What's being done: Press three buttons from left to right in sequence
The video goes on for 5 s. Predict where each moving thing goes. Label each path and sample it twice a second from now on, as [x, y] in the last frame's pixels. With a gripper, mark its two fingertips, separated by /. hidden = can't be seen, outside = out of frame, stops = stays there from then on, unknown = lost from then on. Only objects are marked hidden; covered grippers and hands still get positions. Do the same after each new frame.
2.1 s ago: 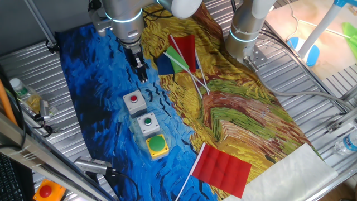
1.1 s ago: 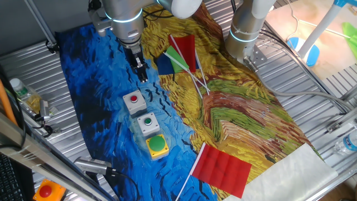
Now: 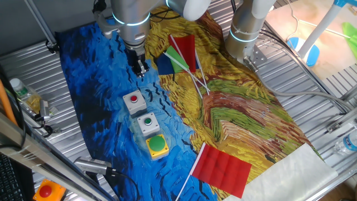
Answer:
gripper: [139, 79]/[136, 75] [138, 77]/[138, 77] [138, 76]/[138, 76] [133, 79]/[133, 79] [130, 81]/[130, 81] [129, 84]/[127, 80] [126, 91]/[120, 80] [125, 93]/[120, 82] [126, 93]/[123, 86] [127, 93]/[123, 85] [127, 88]/[126, 88]

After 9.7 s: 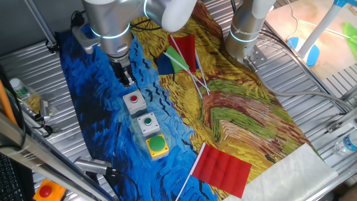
gripper: [127, 88]/[127, 88] [127, 89]/[127, 89] [129, 93]/[127, 91] [134, 101]/[129, 94] [136, 102]/[131, 95] [136, 103]/[131, 96] [137, 103]/[132, 96] [135, 101]/[133, 97] stops

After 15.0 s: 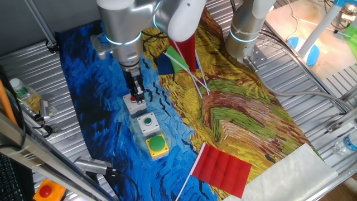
gripper: [140, 104]/[136, 98] [141, 105]/[137, 98] [142, 111]/[139, 104] [144, 115]/[140, 107] [145, 119]/[142, 111] [145, 120]/[142, 112] stops

